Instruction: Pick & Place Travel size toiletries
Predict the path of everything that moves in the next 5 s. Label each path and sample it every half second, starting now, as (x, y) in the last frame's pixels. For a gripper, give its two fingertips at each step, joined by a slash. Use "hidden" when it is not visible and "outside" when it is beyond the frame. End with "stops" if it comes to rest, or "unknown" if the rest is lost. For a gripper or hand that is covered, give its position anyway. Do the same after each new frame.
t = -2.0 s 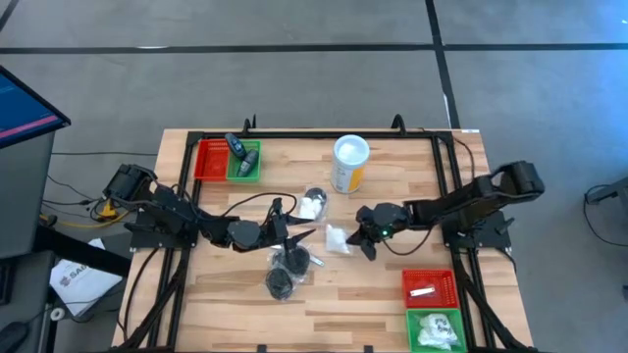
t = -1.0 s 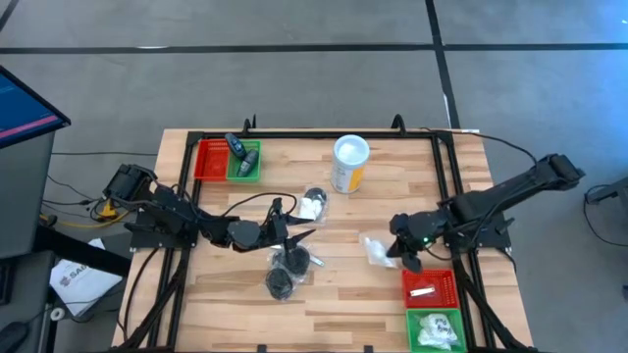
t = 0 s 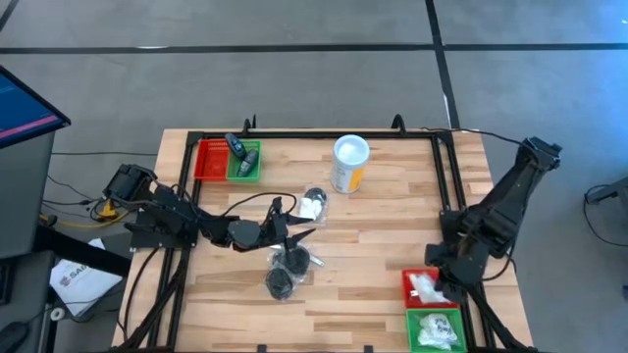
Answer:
white cotton packet: (428, 288) (439, 299) (448, 309) (448, 315) (447, 324) (445, 327) (444, 326) (446, 326) (442, 325) stops
robot's right gripper: (435, 290)/(435, 290) (452, 303)/(452, 303) (458, 314)/(458, 314) (458, 323)/(458, 323) (457, 341)/(457, 341) (452, 338)/(452, 338) (448, 336)/(448, 333) (448, 320)/(449, 315) (443, 319)/(444, 314) (433, 323)/(434, 318) (433, 317)/(433, 312)

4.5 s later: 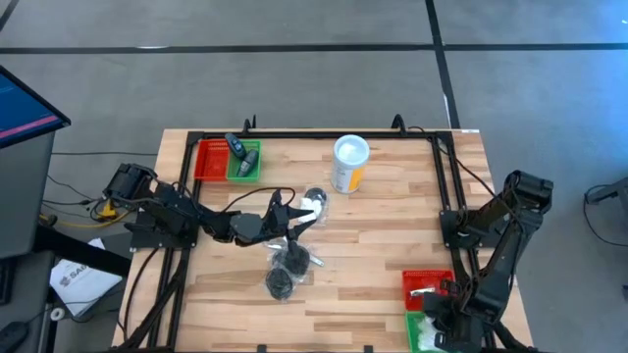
white cotton packet: (309, 209) (309, 209) (309, 209) (309, 209) (309, 209) (309, 209) (309, 209) (310, 209) (312, 210) (314, 214) (323, 229)
robot's left gripper: (314, 212)/(317, 219) (314, 212)/(317, 219) (314, 212)/(317, 219) (317, 207)/(318, 214) (314, 202)/(314, 208) (312, 201)/(314, 212) (312, 196)/(314, 208) (312, 198)/(314, 209) (313, 200)/(315, 208) (315, 207)/(315, 207) (324, 222)/(324, 222)
robot's right gripper: (433, 323)/(434, 318) (433, 317)/(433, 312) (427, 312)/(427, 307) (405, 289)/(405, 284) (389, 274)/(389, 269) (382, 262)/(382, 257) (379, 263)/(379, 258) stops

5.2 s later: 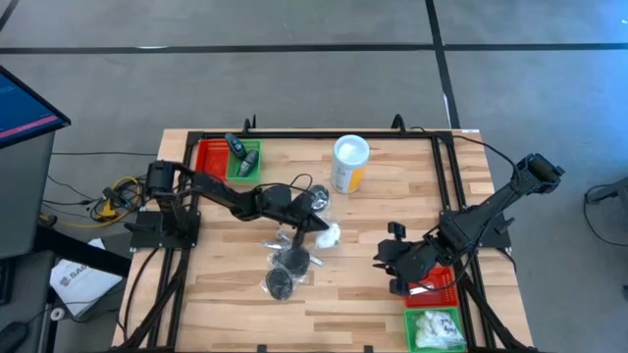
white cotton packet: (328, 236) (333, 242) (338, 247) (340, 248) (343, 248) (345, 251) (347, 252) (348, 253) (368, 270) (393, 292) (414, 311)
robot's left gripper: (329, 228)/(329, 229) (338, 238)/(338, 238) (339, 239)/(339, 240) (340, 238)/(340, 238) (345, 236)/(345, 236) (345, 235)/(345, 235) (346, 231)/(346, 231) (346, 222)/(346, 222) stops
robot's right gripper: (373, 265)/(373, 259) (361, 264)/(361, 258) (354, 261)/(353, 255) (352, 262)/(349, 249) (345, 259)/(344, 253) (347, 265)/(347, 265) (348, 258)/(348, 258) (348, 258)/(348, 258) (366, 271)/(366, 271) (401, 304)/(401, 304) (417, 315)/(417, 315)

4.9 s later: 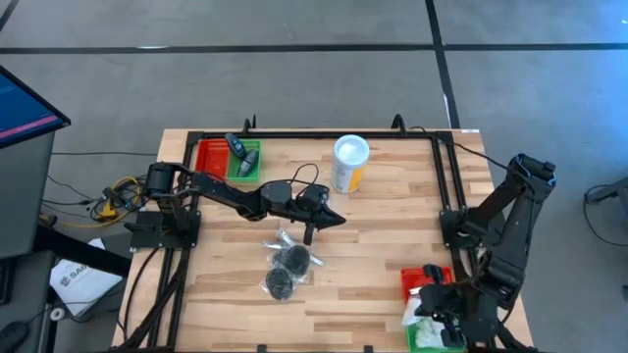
white cotton packet: (413, 310) (417, 314) (421, 318) (423, 324) stops
robot's left gripper: (346, 222)/(346, 222) (346, 222)/(346, 222) (346, 221)/(346, 222) (346, 221)/(346, 222) (346, 221)/(346, 222) (346, 221)/(346, 222) (346, 221)/(346, 222) (346, 222)/(346, 222) (341, 229)/(341, 229) (327, 246)/(327, 246) (320, 256)/(320, 256)
robot's right gripper: (415, 314)/(415, 314) (418, 326)/(418, 326) (424, 327)/(424, 327) (426, 338)/(426, 338) (426, 339)/(426, 339) (424, 337)/(424, 333) (427, 334)/(426, 324) (420, 321)/(420, 309) (400, 305)/(400, 294) (382, 290)/(382, 280) (360, 277)/(361, 267)

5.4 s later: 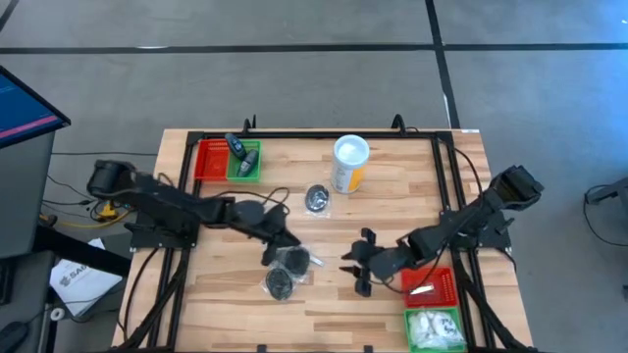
black disc in clear wrapper: (279, 283) (279, 283) (277, 286) (277, 289) (277, 290) (277, 290) (277, 290) (277, 291) (276, 292) (275, 296) (274, 297)
robot's left gripper: (301, 243)/(301, 244) (288, 239)/(288, 239) stops
robot's right gripper: (340, 268)/(341, 259) (324, 256)/(326, 249) (309, 256)/(311, 250) (305, 257)/(306, 251) (300, 250)/(301, 244) (301, 246)/(303, 240) (302, 245)/(304, 239) (304, 250)/(306, 245) (305, 255)/(306, 250) (306, 255)/(307, 254) (307, 258)/(307, 258)

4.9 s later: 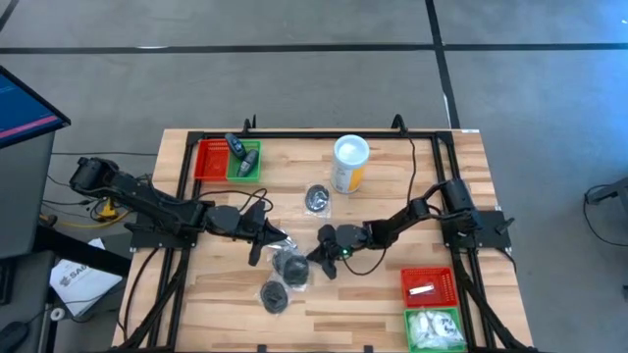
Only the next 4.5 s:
black disc in clear wrapper: (296, 271) (307, 262) (323, 238) (321, 231) (319, 226) (315, 222) (313, 219) (313, 215) (314, 210) (308, 202)
robot's left gripper: (288, 237)/(288, 237) (288, 233)/(288, 233) (291, 214)/(291, 214) (294, 200)/(294, 203) (295, 202)/(295, 211) (295, 198)/(294, 212) (302, 203)/(299, 217) (309, 199)/(308, 210) (308, 207)/(308, 208) (307, 201)/(306, 202)
robot's right gripper: (307, 257)/(307, 257) (313, 251)/(313, 251) (326, 233)/(326, 233) (328, 228)/(328, 228) (324, 222)/(324, 222) (321, 218)/(321, 218) (318, 211)/(318, 211) (318, 208)/(318, 208) (319, 207)/(319, 207) (323, 200)/(323, 195)

